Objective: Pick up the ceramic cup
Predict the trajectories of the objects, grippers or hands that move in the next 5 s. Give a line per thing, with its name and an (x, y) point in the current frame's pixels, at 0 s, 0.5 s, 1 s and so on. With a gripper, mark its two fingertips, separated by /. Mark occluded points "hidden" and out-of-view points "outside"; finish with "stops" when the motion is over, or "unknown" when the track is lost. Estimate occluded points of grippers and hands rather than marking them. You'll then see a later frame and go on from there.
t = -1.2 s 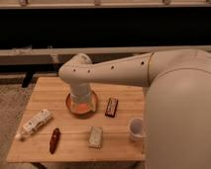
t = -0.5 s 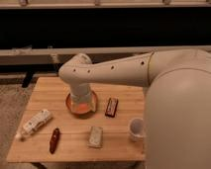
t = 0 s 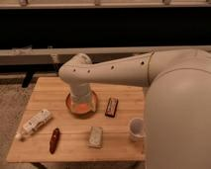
white cup: (138, 129) (138, 129) (138, 129) (138, 129) (138, 129) (138, 129) (138, 129) (138, 129) (137, 130) (135, 129) (134, 128)
robot's right gripper: (73, 110)/(94, 108) (73, 110)/(94, 108) (79, 111)/(100, 109) (86, 111)/(106, 110) (94, 113)/(115, 113) (103, 116)/(123, 116) (111, 119)/(132, 121) (115, 122)/(136, 125) (118, 125)/(132, 127) (123, 125)/(129, 126) (122, 120)/(128, 121)

